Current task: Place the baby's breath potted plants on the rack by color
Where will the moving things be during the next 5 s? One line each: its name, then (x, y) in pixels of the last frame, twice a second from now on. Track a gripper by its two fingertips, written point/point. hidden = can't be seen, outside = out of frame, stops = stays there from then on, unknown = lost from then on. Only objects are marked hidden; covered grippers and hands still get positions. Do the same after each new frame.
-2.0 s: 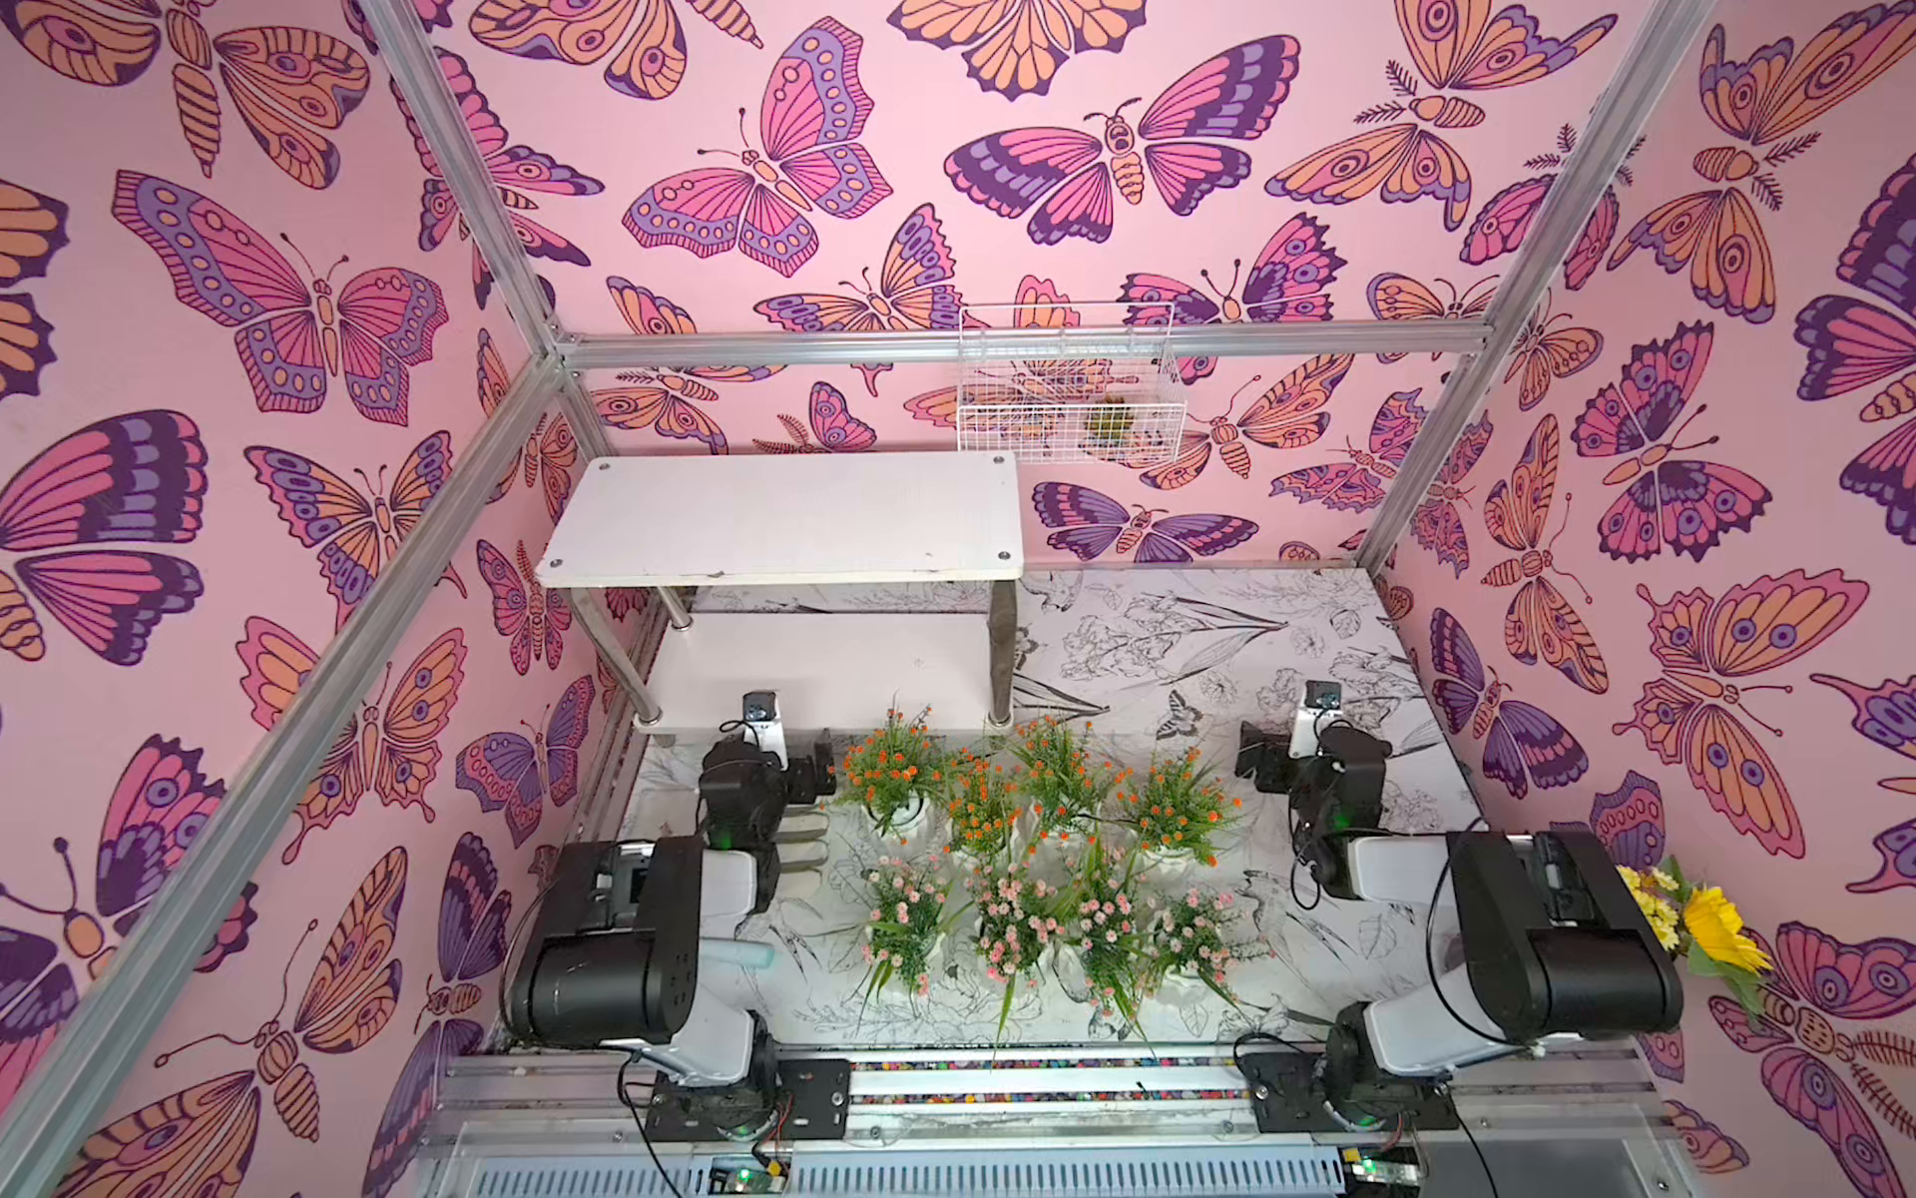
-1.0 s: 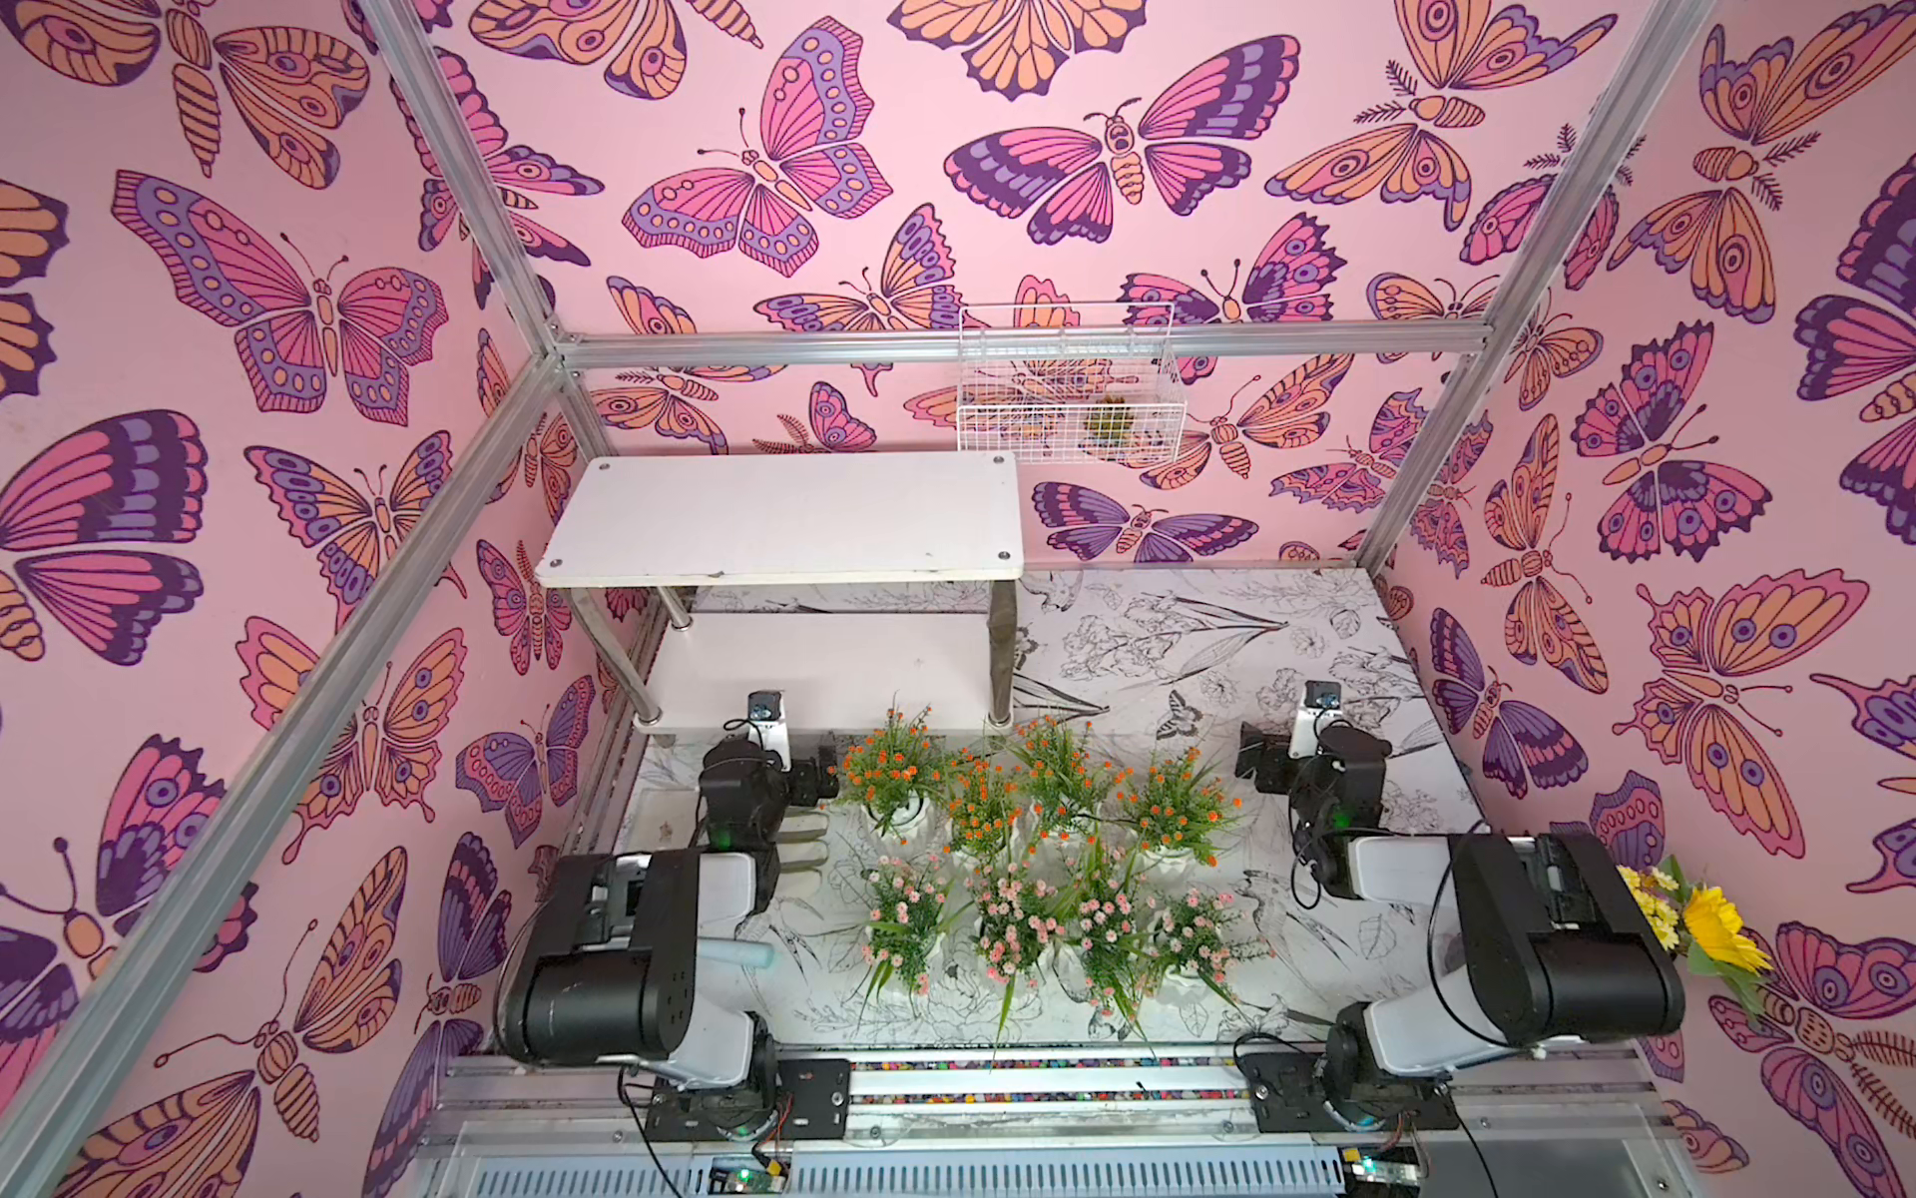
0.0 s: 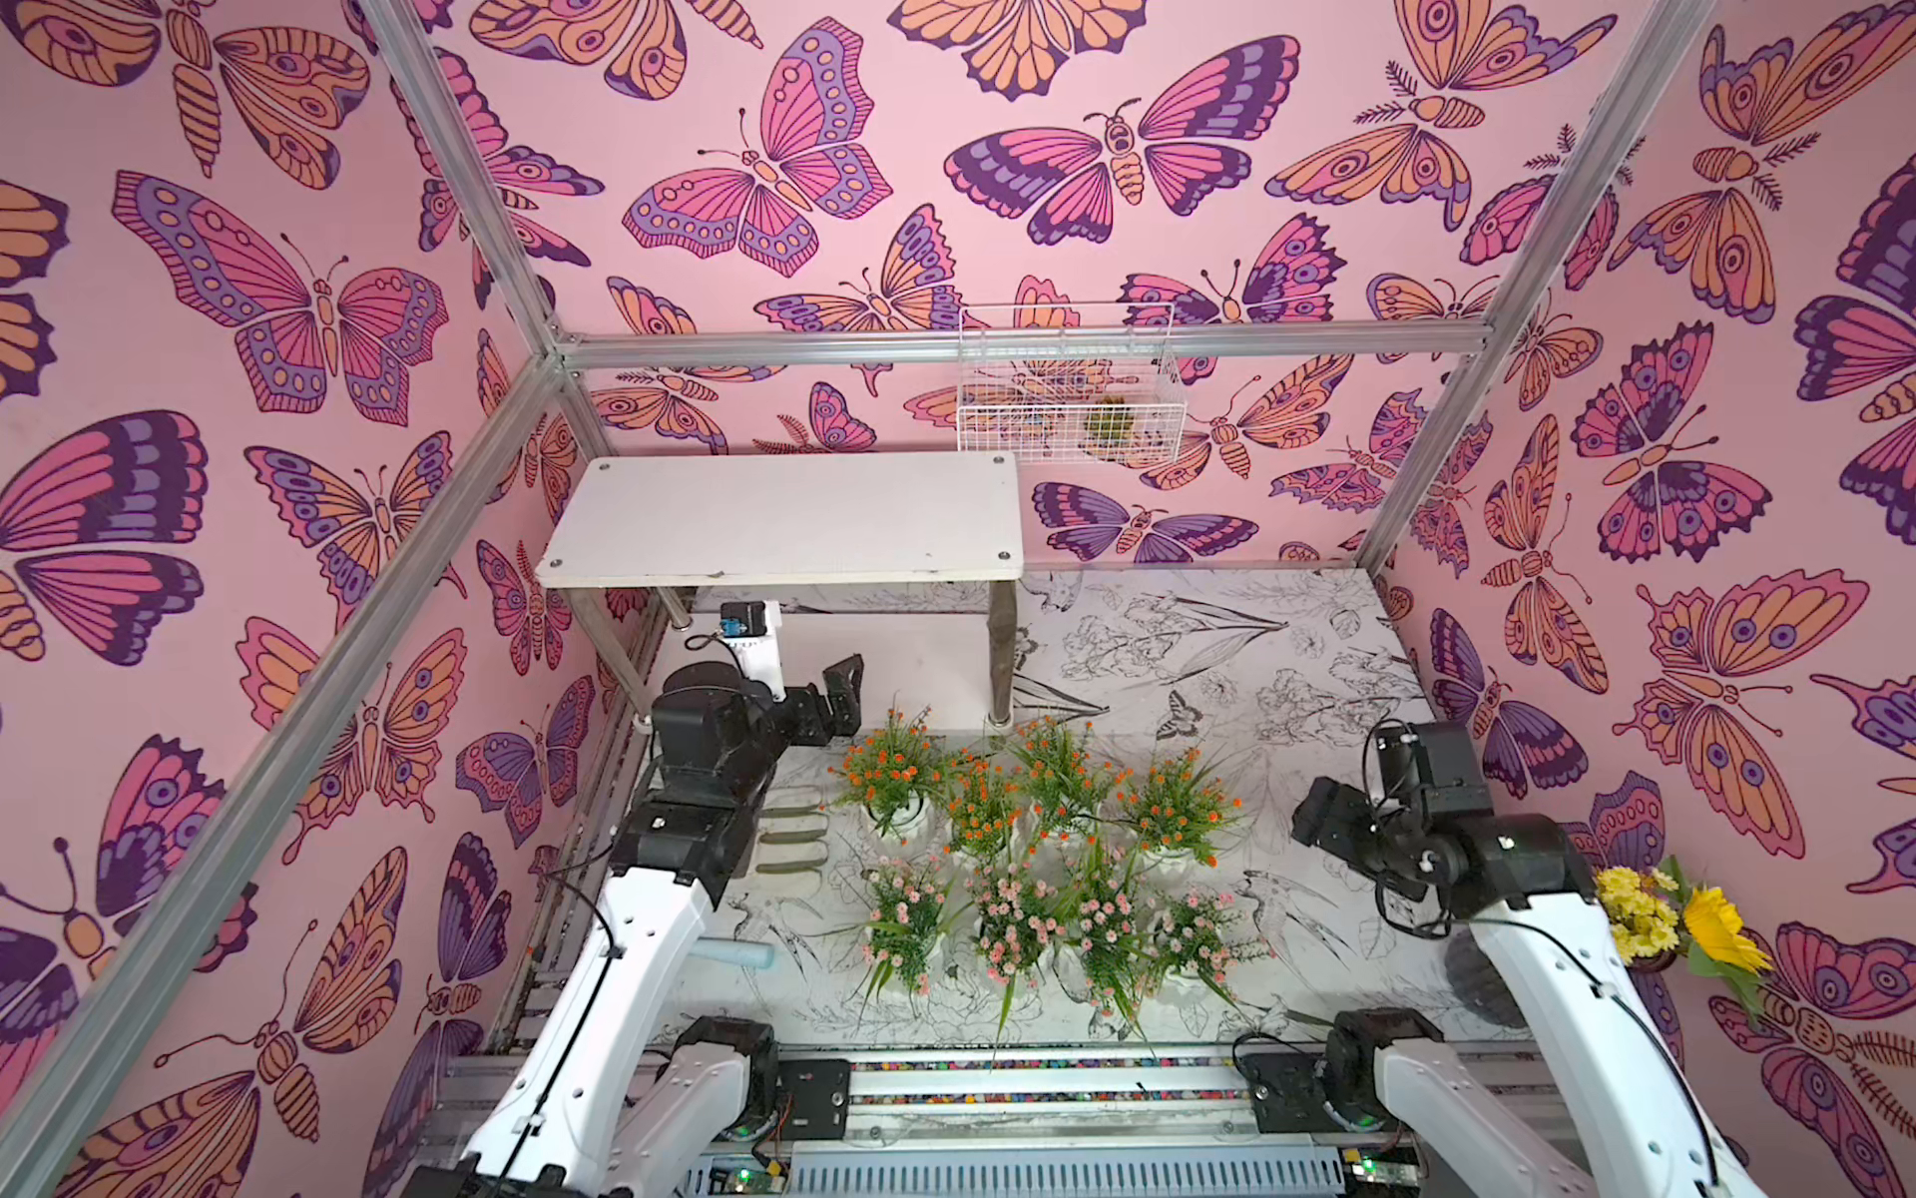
pink baby's breath in white pot: (1192, 943) (1192, 943) (1192, 943) (1192, 943) (1192, 943) (1186, 943) (1186, 943) (1202, 922) (1203, 858) (1197, 776) (1163, 734)
robot's left gripper: (780, 660)/(860, 660) (785, 658)/(862, 655) (796, 669)/(870, 664) (796, 675)/(870, 670) (800, 675)/(873, 671) (802, 675)/(876, 673) (802, 671)/(874, 667) (820, 672)/(889, 669) (866, 665)/(935, 683) (948, 681)/(1012, 736) (1031, 706)/(1083, 778)
robot's right gripper: (1292, 814)/(1357, 850) (1255, 909)/(1306, 928) (1238, 921)/(1277, 932) (1206, 929)/(1238, 932) (1207, 939)/(1228, 941) (1203, 938)/(1210, 938) (1210, 941)/(1216, 941) (1229, 927)/(1236, 927) (1256, 839)/(1263, 840) (1223, 762)/(1230, 761) (1188, 713)/(1194, 713)

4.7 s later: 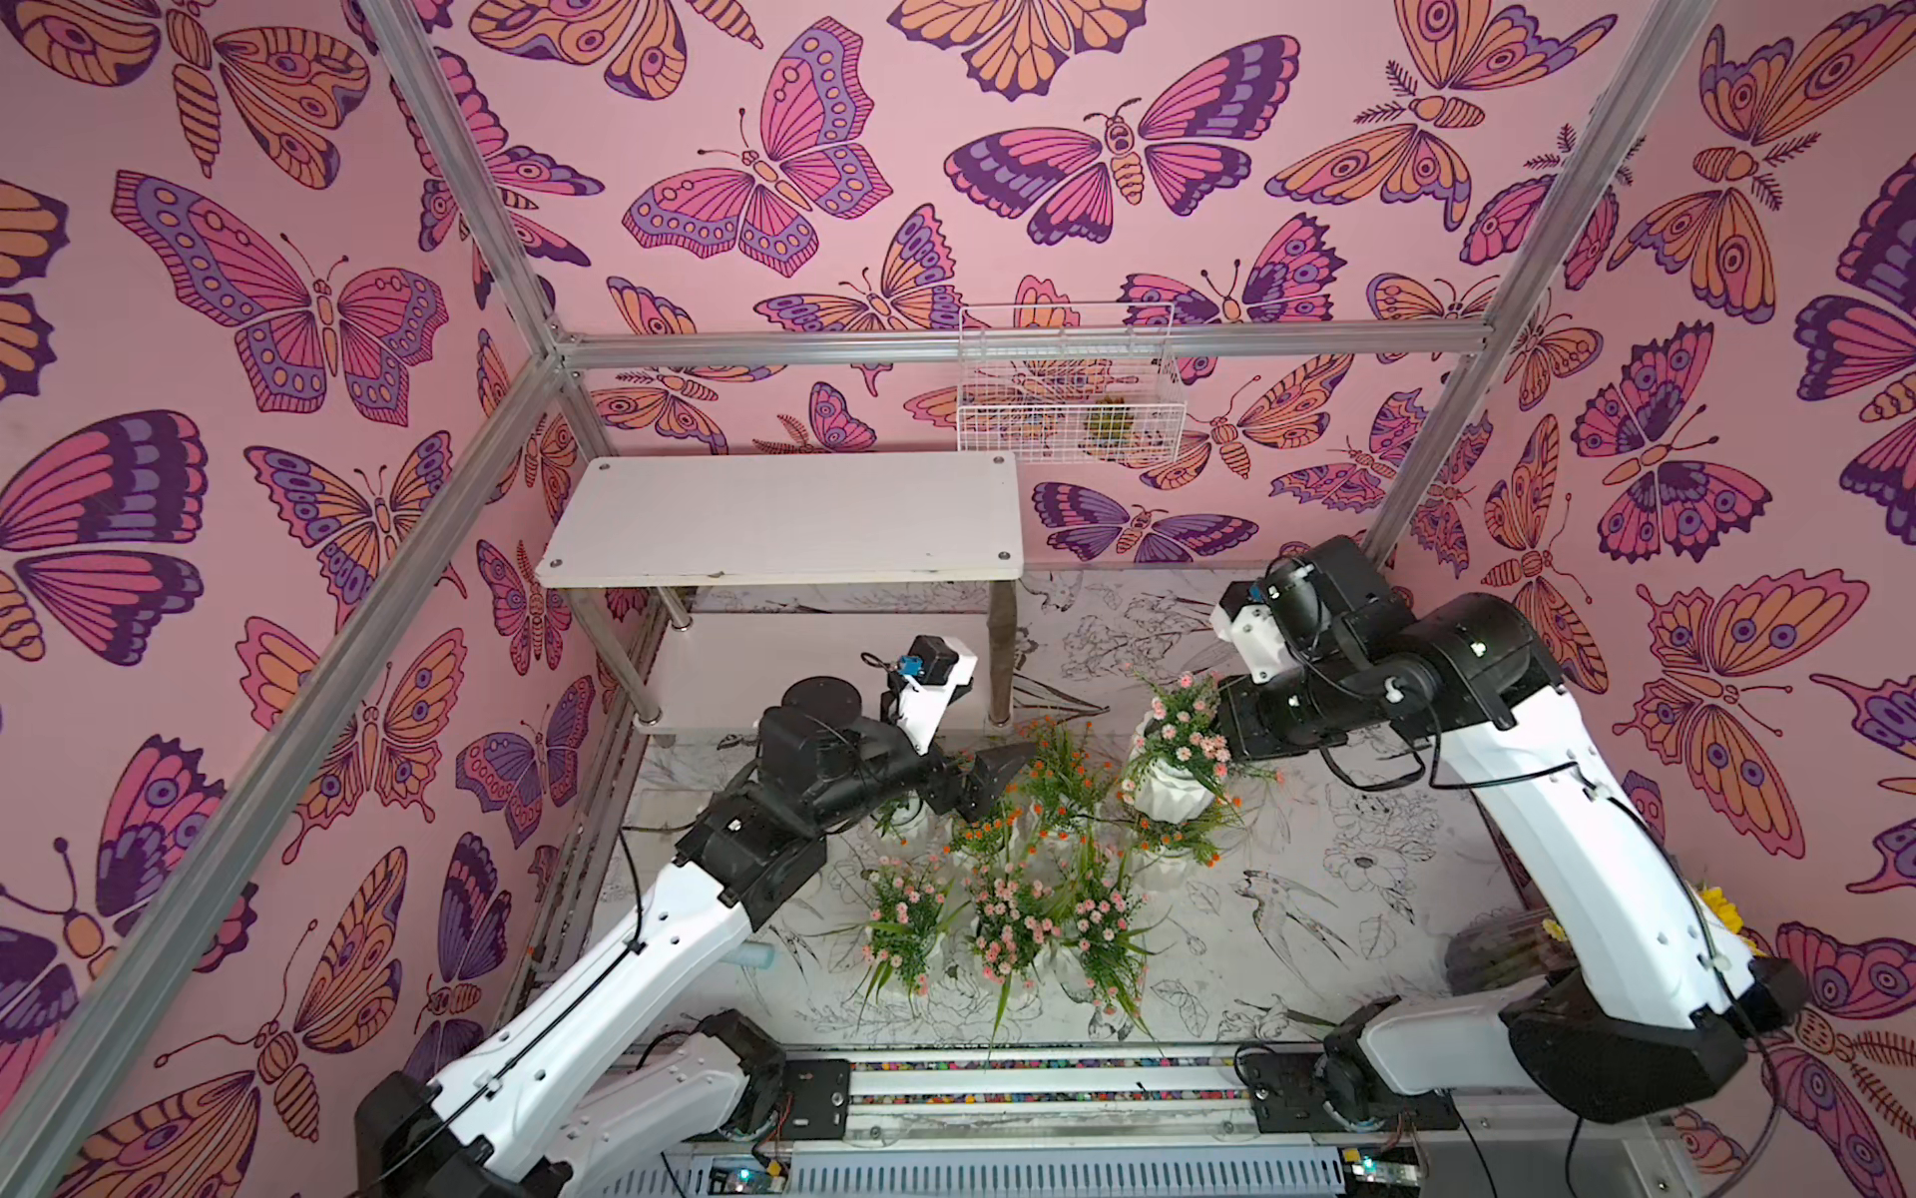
pink baby's breath in white pot: (1179, 752) (1153, 722) (1150, 719) (1146, 723) (1143, 727) (1139, 729) (1132, 720) (1125, 711) (1110, 660) (1090, 583) (1048, 521)
robot's left gripper: (974, 685)/(1035, 747) (1069, 711)/(1116, 790) (1110, 702)/(1160, 782) (1119, 681)/(1176, 757) (1122, 683)/(1174, 750) (1123, 691)/(1173, 754) (1120, 697)/(1169, 760) (1109, 700)/(1159, 763) (1074, 621)/(1134, 680) (1059, 544)/(1125, 595) (1007, 485)/(1078, 528)
robot's right gripper: (1206, 734)/(1212, 734) (1181, 707)/(1187, 707) (1175, 704)/(1181, 704) (1162, 704)/(1168, 704) (1157, 706)/(1163, 706) (1155, 711)/(1161, 711) (1149, 704)/(1163, 703) (1193, 686)/(1209, 688) (1219, 706)/(1235, 709) stops

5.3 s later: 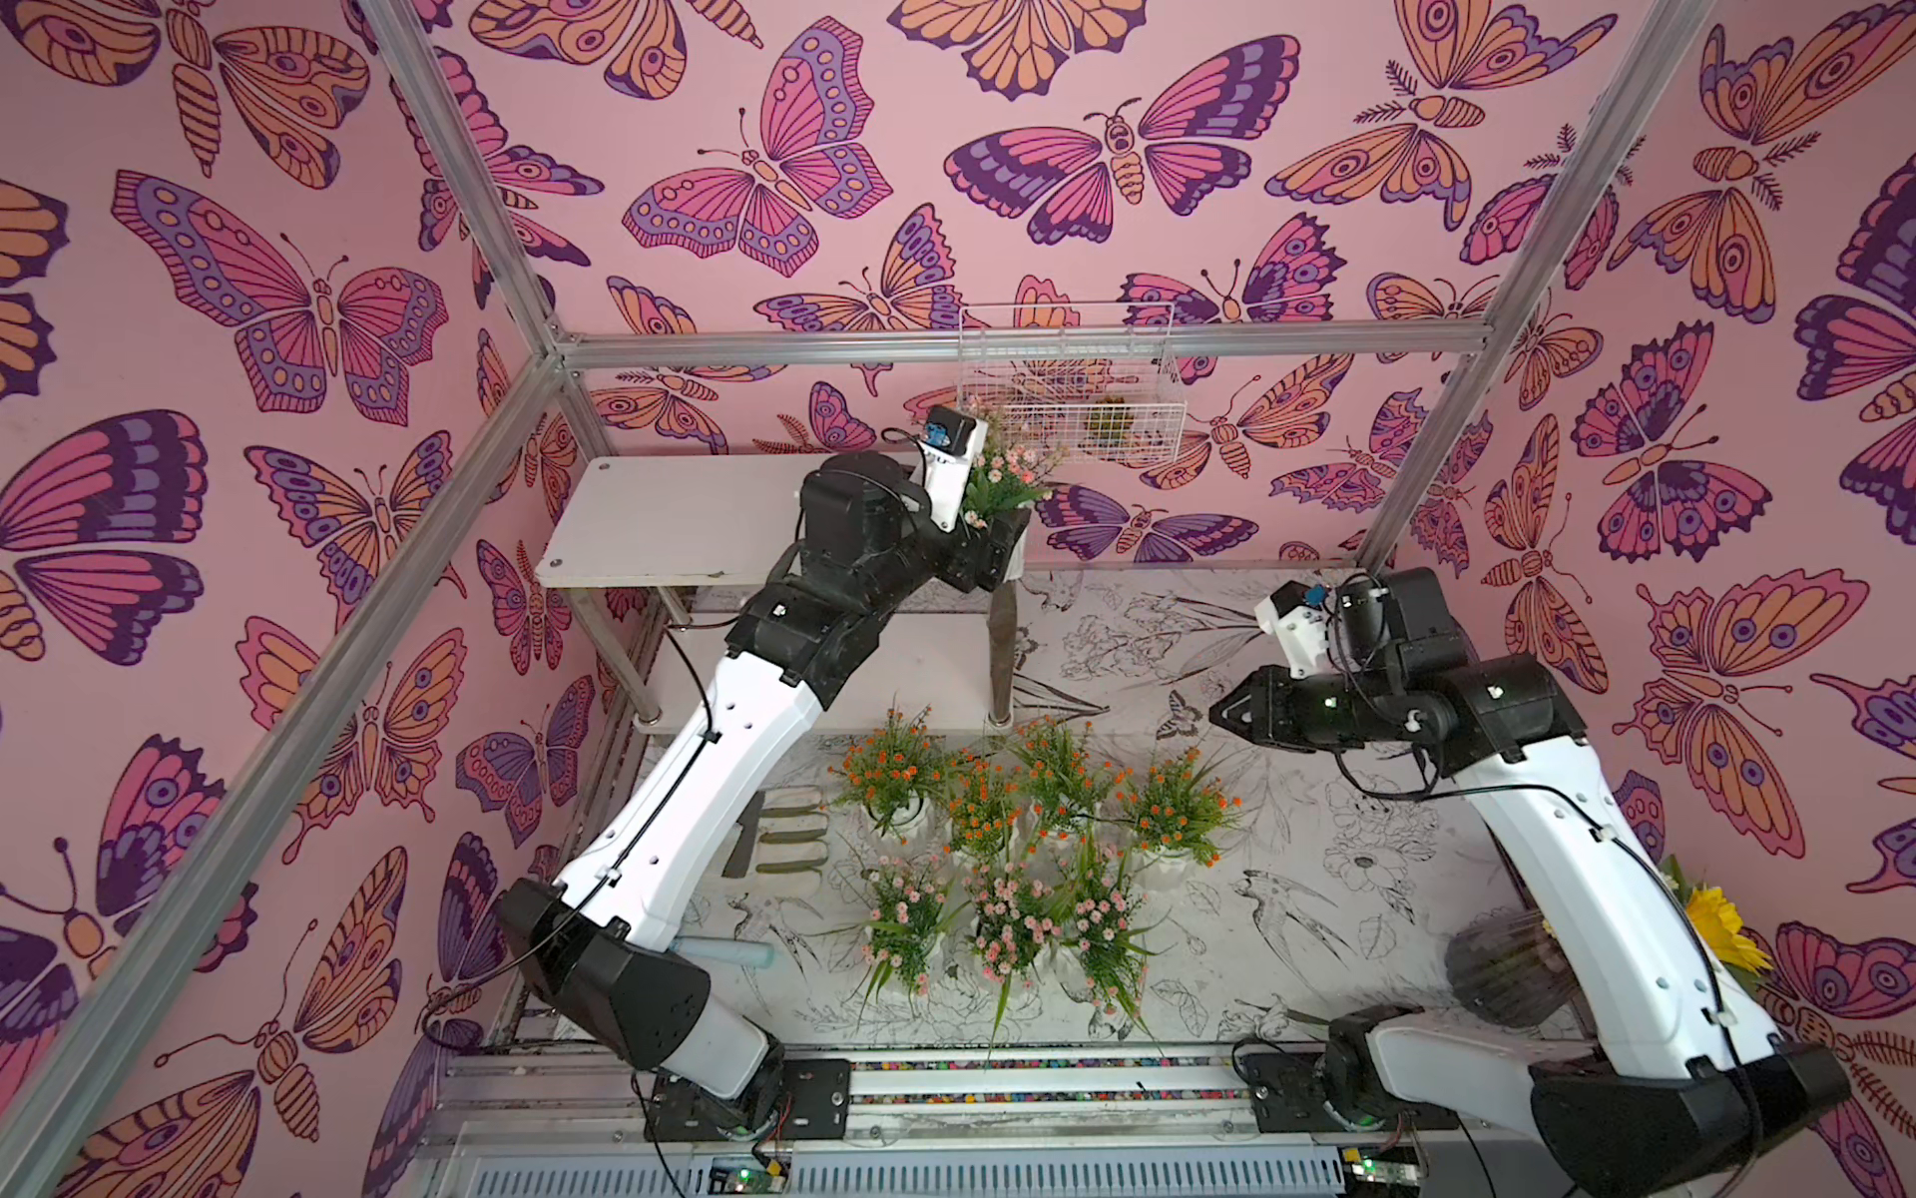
pink baby's breath in white pot: (1003, 497) (889, 470) (772, 437) (665, 434) (608, 443) (608, 452) stops
robot's left gripper: (954, 478)/(1026, 514) (844, 451)/(921, 473) (713, 425)/(800, 433) (600, 445)/(688, 439) (547, 461)/(628, 443) (556, 456)/(635, 440) (559, 461)/(639, 447) (553, 474)/(648, 458) (511, 482)/(619, 458) (654, 539)/(753, 526) (838, 649)/(916, 668)
robot's right gripper: (1209, 712)/(1223, 715) (1208, 708)/(1222, 712) (1206, 698)/(1221, 701) (1193, 691)/(1208, 694) (1191, 689)/(1206, 692) (1188, 691)/(1204, 694) (1187, 694)/(1203, 697) (1189, 694)/(1206, 698) (1192, 702)/(1211, 706) (1211, 748)/(1231, 752) (1244, 818)/(1265, 823)

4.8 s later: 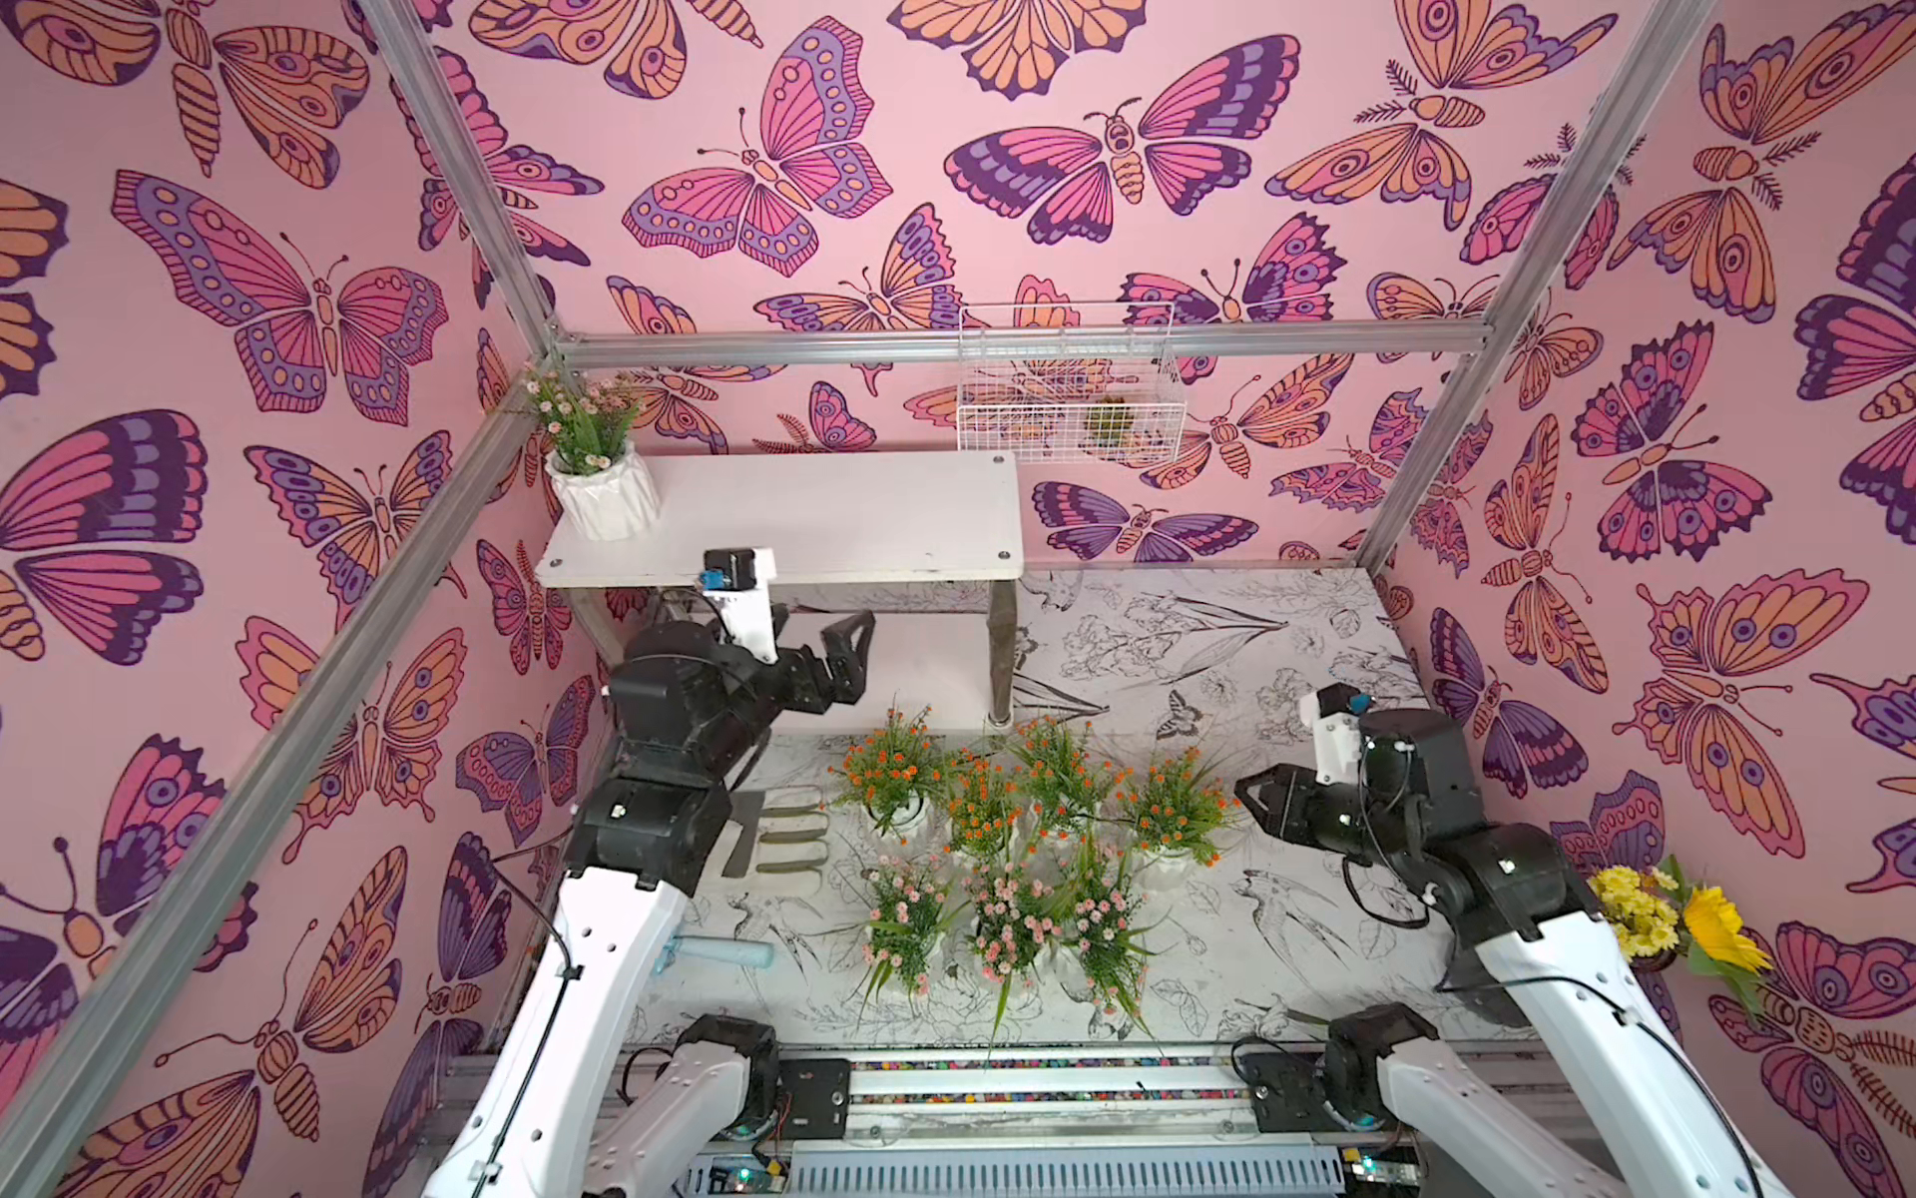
long-leaved pink baby's breath pot: (1102, 934) (1102, 934) (1102, 934) (1102, 934) (1099, 934) (1094, 934) (1093, 933) (1114, 913) (1157, 849) (1159, 775) (1134, 745)
robot's left gripper: (790, 611)/(873, 618) (883, 681)/(956, 711) (904, 686)/(977, 720) (891, 688)/(967, 723) (890, 691)/(966, 725) (889, 693)/(965, 727) (886, 692)/(963, 726) (886, 693)/(963, 726) (898, 695)/(971, 732) (981, 713)/(1041, 777) (1041, 719)/(1093, 795)
robot's right gripper: (1235, 787)/(1255, 792) (1244, 870)/(1264, 874) (1164, 914)/(1184, 914) (1127, 908)/(1145, 906) (1118, 916)/(1134, 914) (1115, 919)/(1127, 918) (1118, 919)/(1124, 919) (1141, 916)/(1147, 915) (1185, 847)/(1191, 847) (1182, 763)/(1188, 763) (1150, 745)/(1156, 745)

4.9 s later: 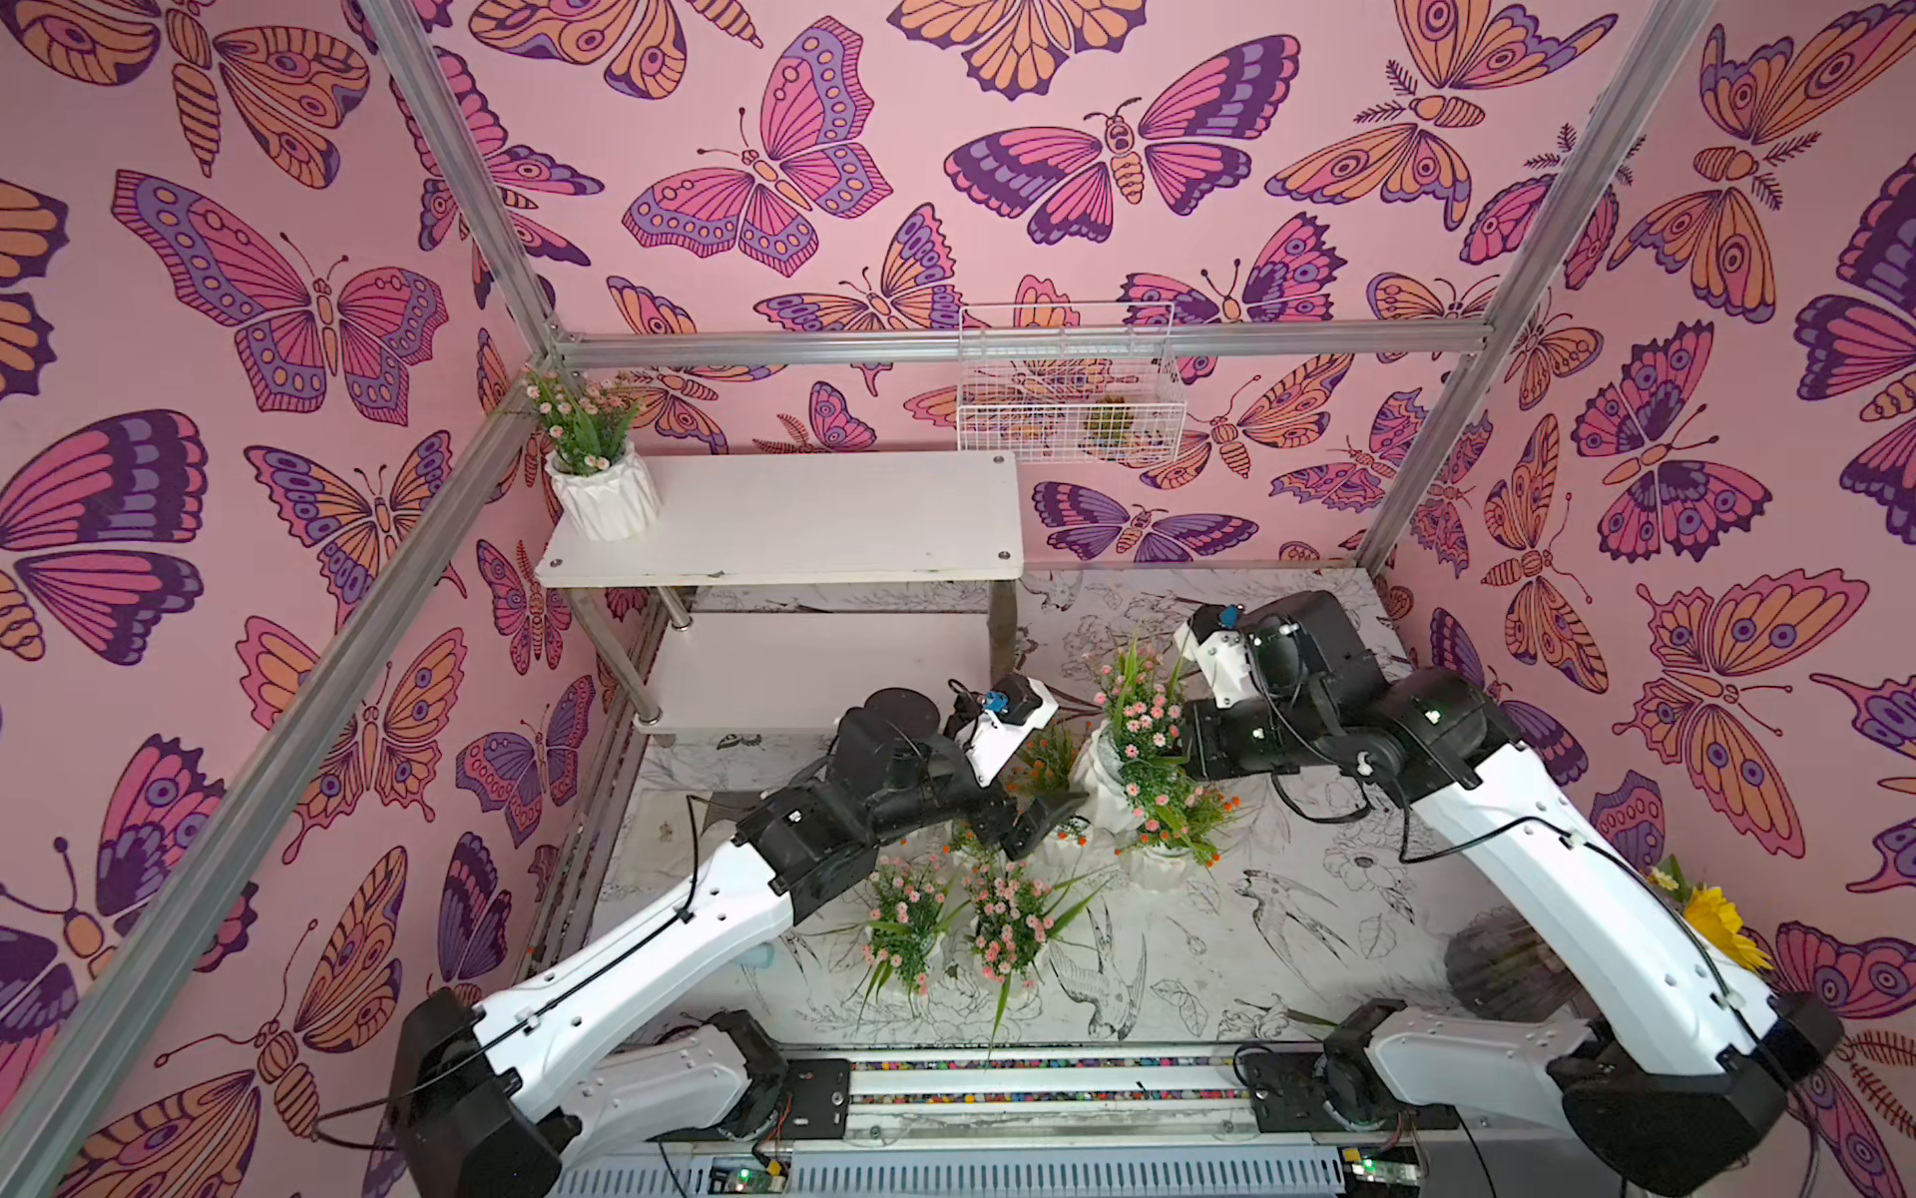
long-leaved pink baby's breath pot: (1135, 746) (1131, 743) (1126, 740) (1124, 738) (1121, 740) (1117, 746) (1114, 749) (1102, 734) (1062, 647) (1023, 560) (953, 517)
robot's left gripper: (1033, 720)/(1086, 797) (1067, 720)/(1116, 797) (1094, 723)/(1141, 799) (1100, 723)/(1147, 799) (1101, 721)/(1150, 794) (1106, 724)/(1152, 791) (1102, 723)/(1148, 788) (1082, 709)/(1135, 772) (1040, 631)/(1106, 686) (982, 537)/(1057, 580) (926, 472)/(1004, 497)
robot's right gripper: (1153, 744)/(1159, 744) (1149, 744)/(1155, 744) (1145, 739)/(1151, 739) (1142, 737)/(1148, 737) (1137, 737)/(1142, 737) (1129, 740)/(1134, 740) (1123, 735)/(1137, 735) (1187, 712)/(1203, 713) (1203, 750)/(1220, 754) stops

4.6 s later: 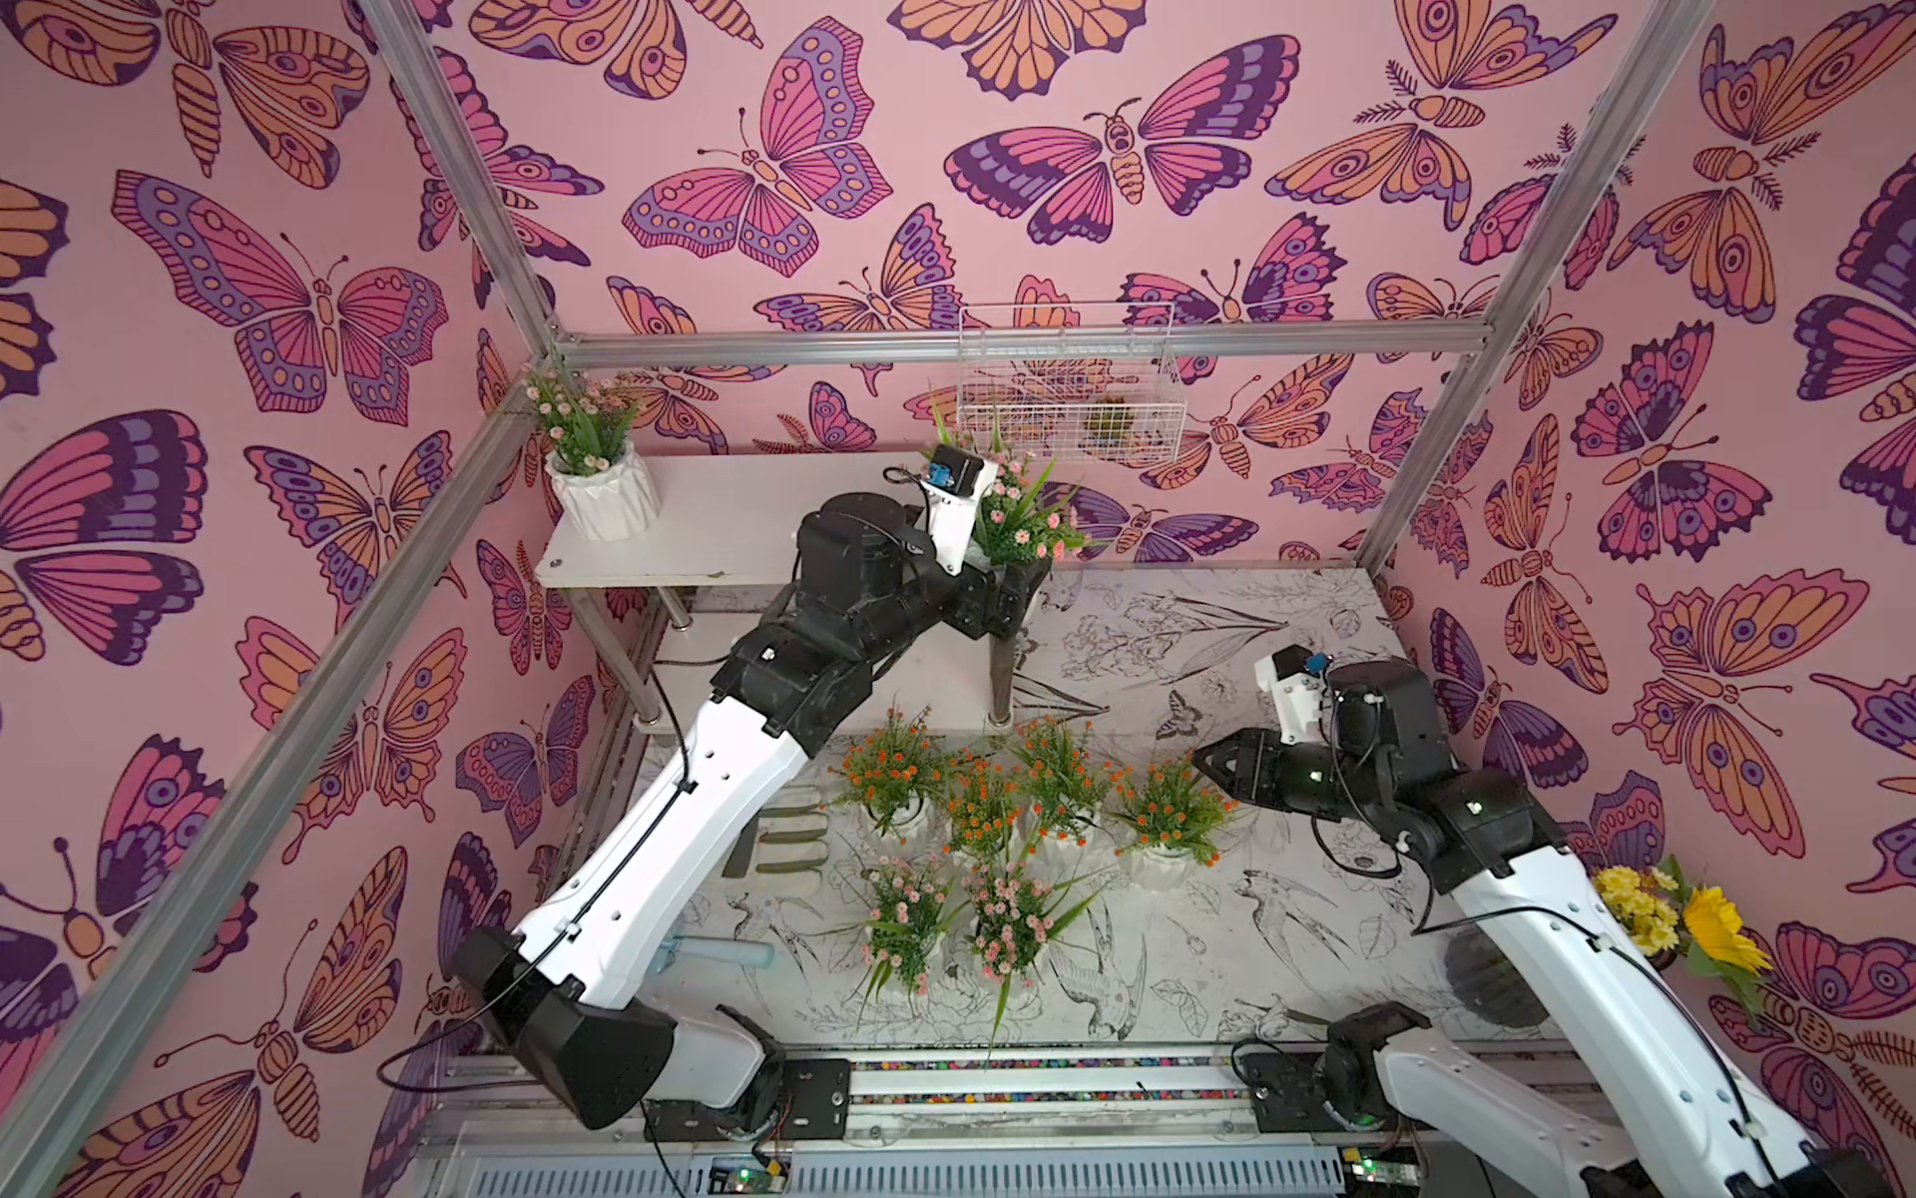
long-leaved pink baby's breath pot: (1015, 542) (938, 511) (861, 480) (784, 449) (763, 449) (741, 449) (727, 452) stops
robot's left gripper: (972, 520)/(1048, 560) (907, 463)/(986, 483) (806, 455)/(886, 454) (732, 457)/(813, 444) (689, 459)/(771, 440) (679, 458)/(761, 438) (670, 466)/(759, 444) (663, 475)/(756, 452) (738, 535)/(832, 522) (857, 654)/(941, 667) (852, 710)/(935, 723)
robot's right gripper: (1193, 756)/(1209, 760) (1191, 756)/(1207, 761) (1190, 761)/(1206, 765) (1184, 763)/(1199, 768) (1181, 761)/(1196, 766) (1182, 762)/(1197, 766) (1186, 766)/(1201, 770) (1188, 766)/(1203, 770) (1176, 791)/(1192, 794) (1120, 884)/(1137, 879) (1100, 924)/(1116, 920)

